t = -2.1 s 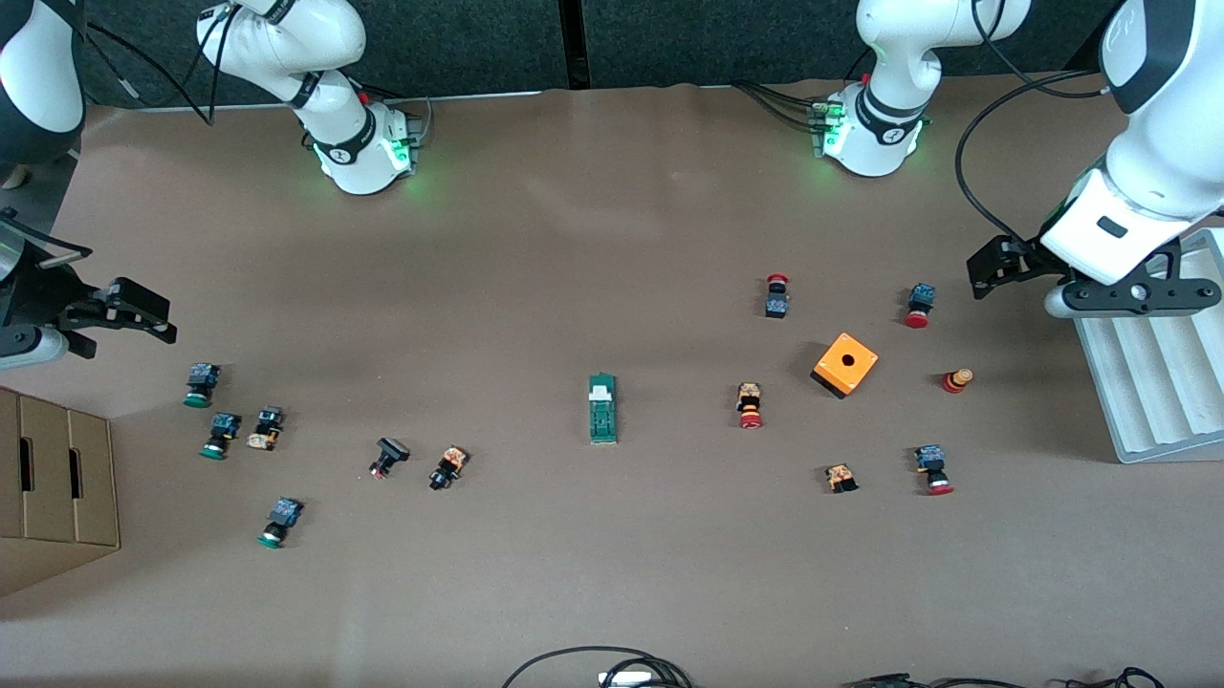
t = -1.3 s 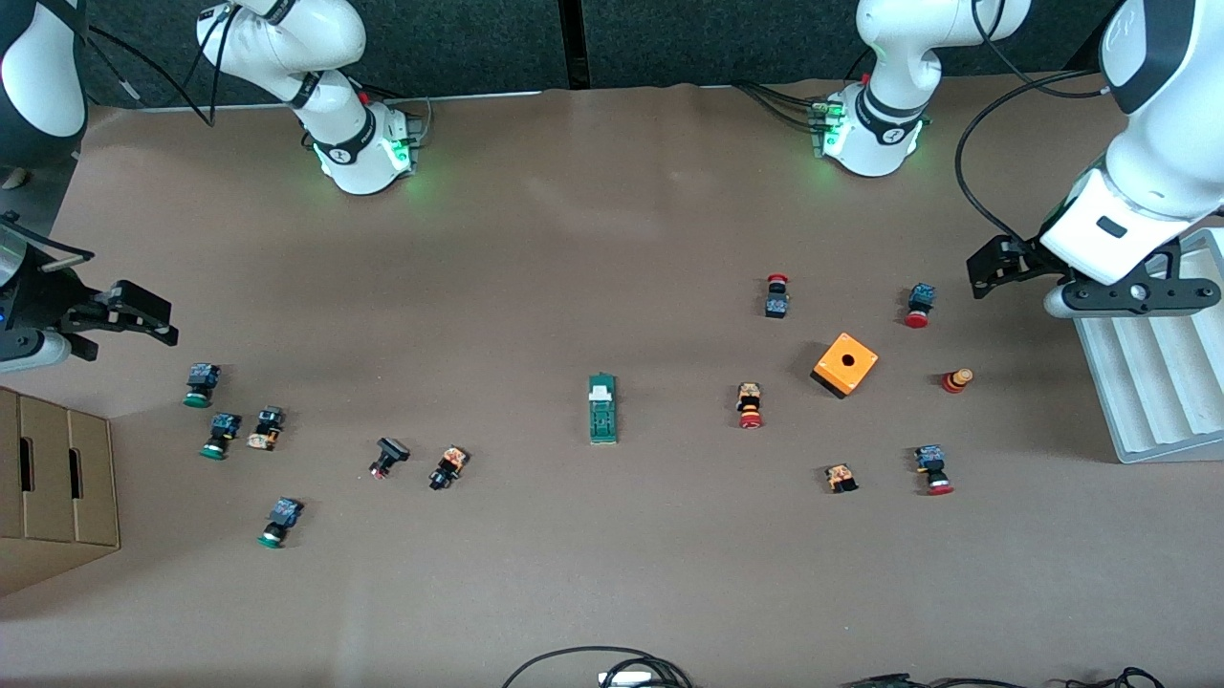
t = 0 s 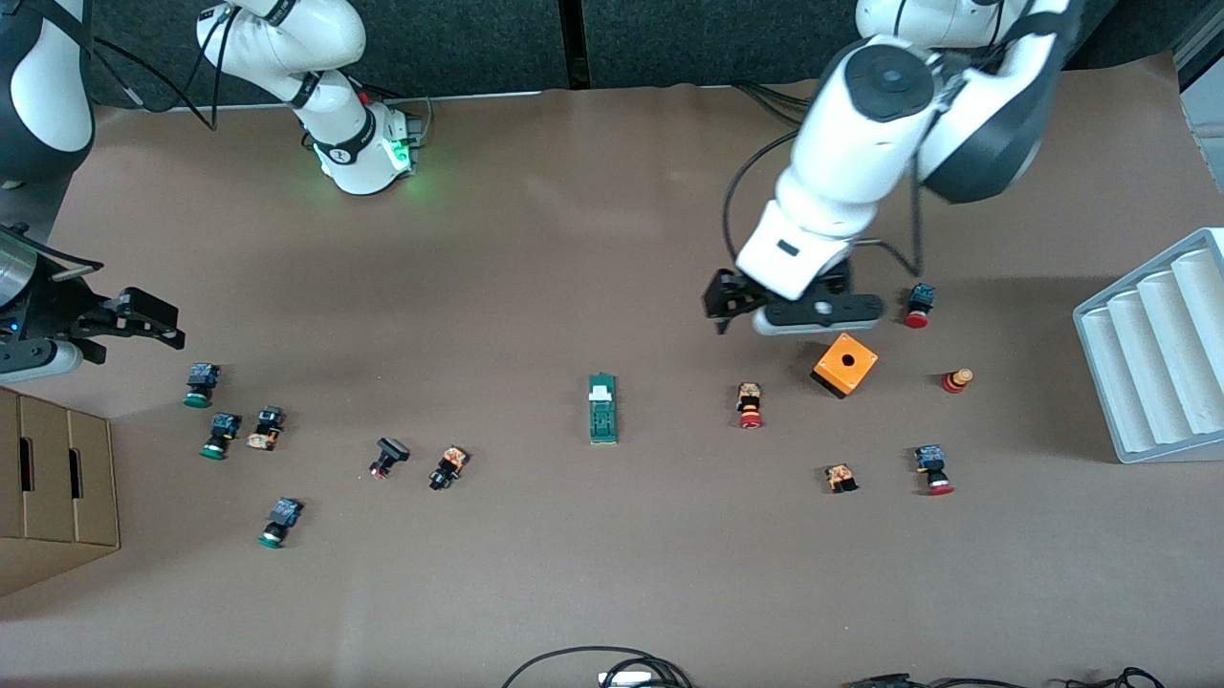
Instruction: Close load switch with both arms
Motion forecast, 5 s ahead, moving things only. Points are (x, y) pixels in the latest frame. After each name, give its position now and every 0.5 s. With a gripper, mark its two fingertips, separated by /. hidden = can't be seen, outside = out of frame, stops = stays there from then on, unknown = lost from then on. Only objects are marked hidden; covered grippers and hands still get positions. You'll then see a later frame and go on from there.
robot's left gripper: (717, 331)/(784, 327) (648, 346)/(712, 335) (604, 369)/(662, 357) (576, 372)/(630, 364) (577, 376)/(628, 370) (582, 390)/(630, 385) (572, 386)/(620, 382) (579, 383)/(622, 378) stops
robot's right gripper: (108, 357)/(180, 344) (112, 360)/(184, 346) (112, 360)/(183, 346) (114, 363)/(185, 350) (122, 373)/(192, 359) (152, 382)/(219, 371) (236, 400)/(300, 400) (354, 392)/(404, 417) (480, 380)/(515, 419) (564, 372)/(586, 415) (601, 375)/(616, 411)

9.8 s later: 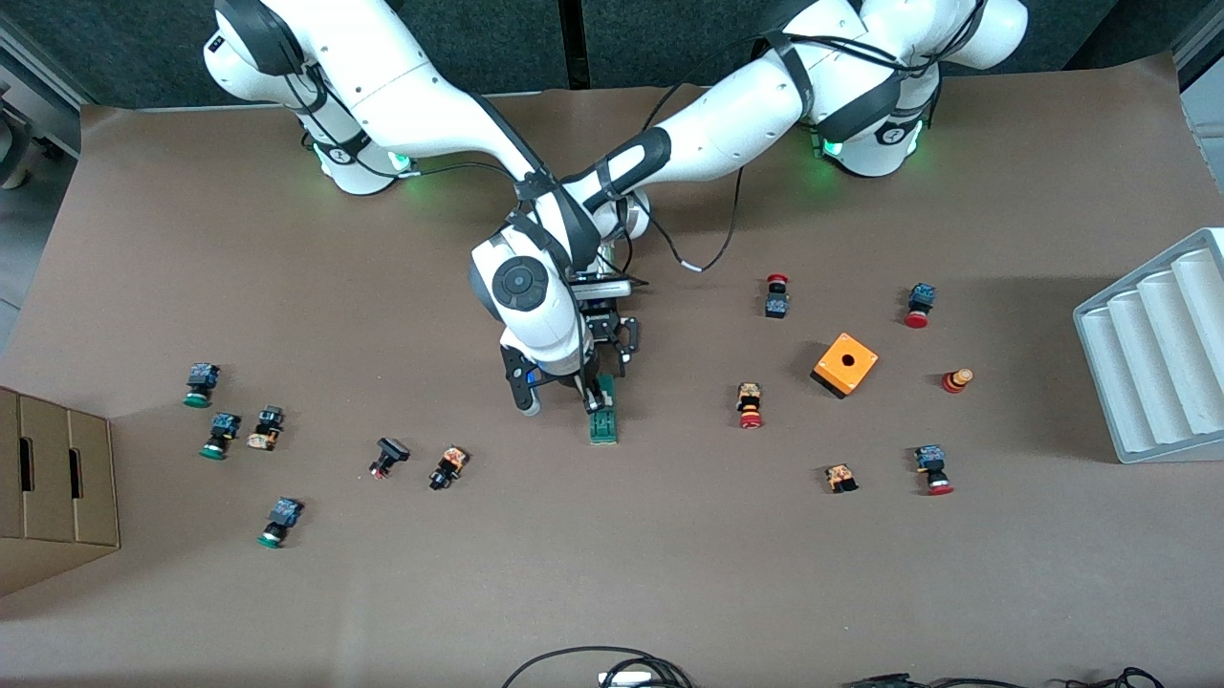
robot's right gripper: (596, 392)/(599, 400) (593, 400)/(596, 408) (596, 407)/(598, 415) (596, 412)/(599, 421) (596, 419)/(599, 430) (595, 421)/(600, 439) (596, 427)/(600, 441) (597, 431)/(601, 444) (600, 434)/(604, 447) (600, 435)/(604, 449) (585, 428)/(596, 463)

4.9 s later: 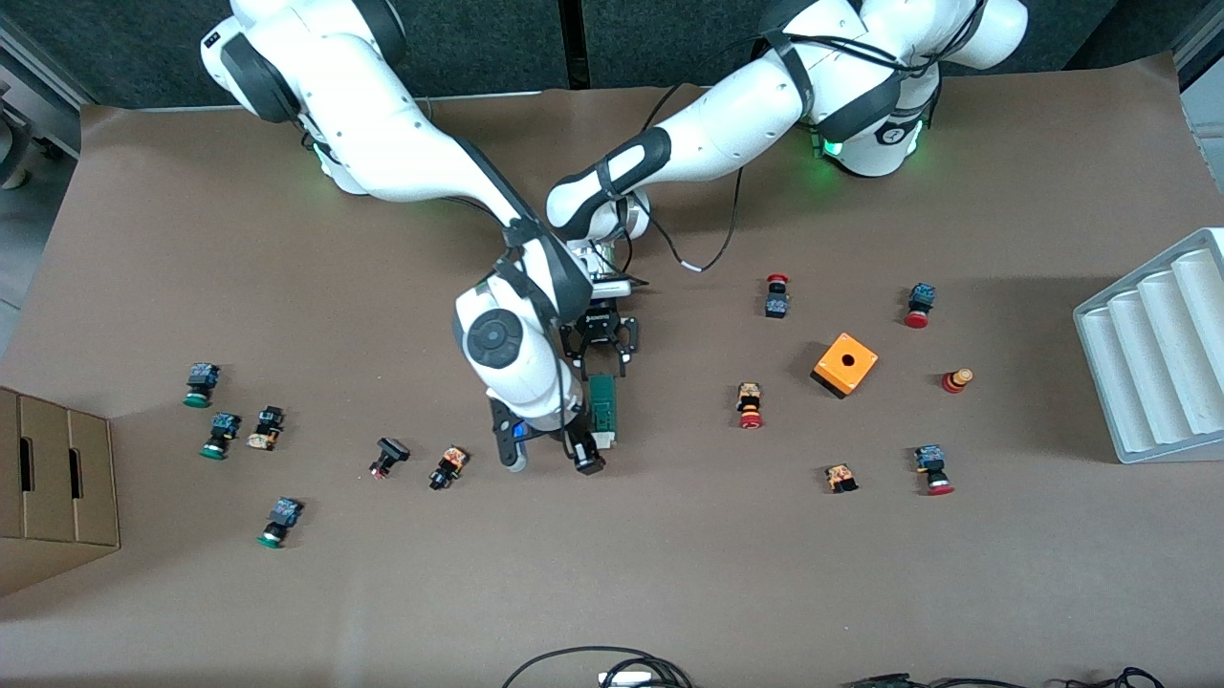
robot's right gripper: (591, 431)/(600, 462) (495, 393)/(525, 439) (335, 351)/(384, 380) (188, 345)/(250, 351) (166, 351)/(235, 350) (115, 356)/(186, 350) (114, 357)/(185, 350) (113, 357)/(185, 350) (112, 358)/(184, 352) (110, 361)/(182, 355) (118, 370)/(190, 363)

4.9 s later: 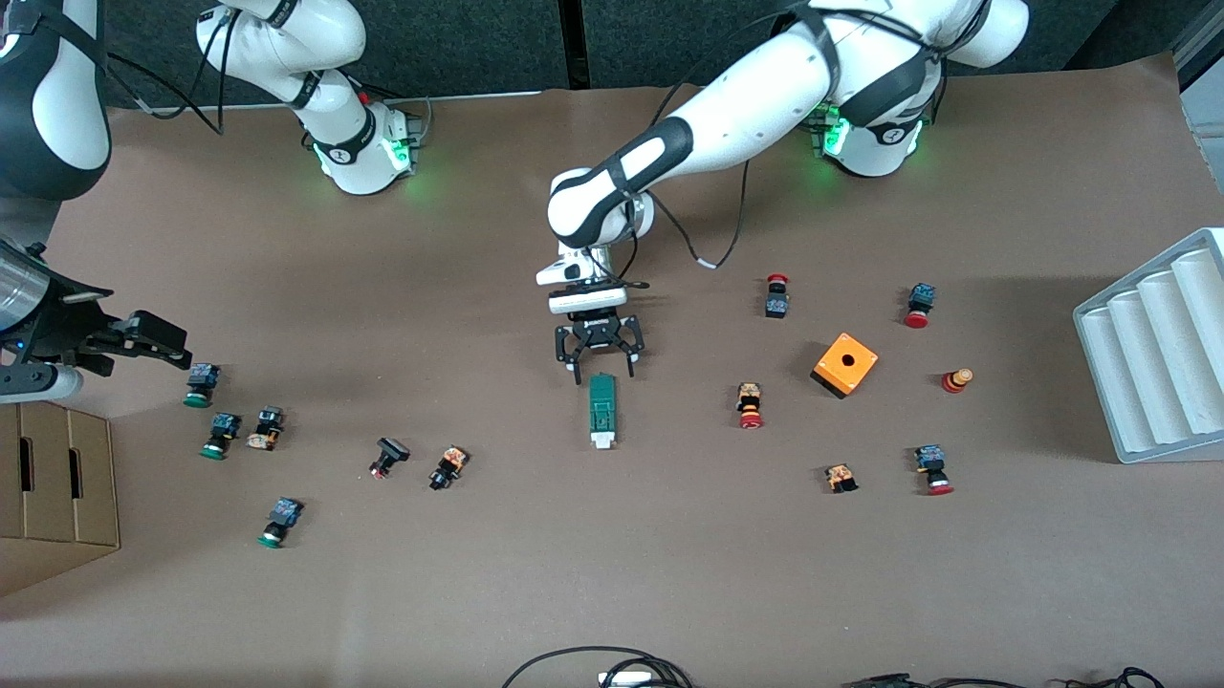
robot's left gripper: (581, 387)/(630, 380) (586, 373)/(637, 364) (597, 355)/(650, 350) (606, 359)/(662, 358) (616, 355)/(676, 355) (649, 322)/(710, 321) (673, 333)/(738, 336) (744, 313)/(818, 321) (901, 304)/(980, 317) (955, 305)/(1034, 312) (998, 283)/(1081, 287)
robot's right gripper: (114, 369)/(186, 363) (121, 370)/(193, 363) (119, 370)/(191, 363) (117, 370)/(188, 364) (117, 370)/(188, 364) (117, 370)/(188, 364) (117, 370)/(189, 364) (124, 365)/(195, 358) (127, 365)/(198, 357) (130, 365)/(201, 356) (140, 365)/(212, 355)

